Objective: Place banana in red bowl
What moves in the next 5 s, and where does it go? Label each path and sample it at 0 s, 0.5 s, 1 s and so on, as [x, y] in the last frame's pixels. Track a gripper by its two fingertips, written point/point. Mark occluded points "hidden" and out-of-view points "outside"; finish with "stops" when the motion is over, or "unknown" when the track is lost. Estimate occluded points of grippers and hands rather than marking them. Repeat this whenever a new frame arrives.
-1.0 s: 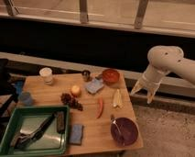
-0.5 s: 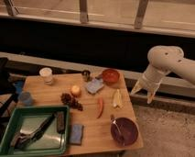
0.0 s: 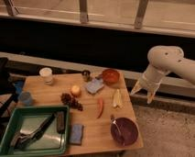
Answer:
robot's right gripper: [133, 93]/[151, 103] [133, 93]/[151, 103] [133, 93]/[151, 103] [130, 93]/[149, 102] [111, 89]/[129, 94] [108, 87]/[125, 91] [109, 86]/[125, 90] [113, 87]/[128, 92] [112, 89]/[126, 94] [112, 90]/[127, 95] [113, 93]/[127, 100]

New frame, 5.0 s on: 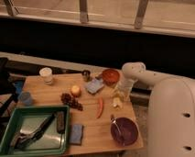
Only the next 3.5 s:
yellow peeled banana: [118, 99] [117, 99] [117, 95] [116, 83] [112, 77] [110, 74] stops
robot's right gripper: [113, 93]/[127, 100] [116, 98]/[122, 101] [120, 95]/[121, 95] [118, 82]/[119, 82] [112, 74]/[115, 75] [108, 70]/[120, 76] stops

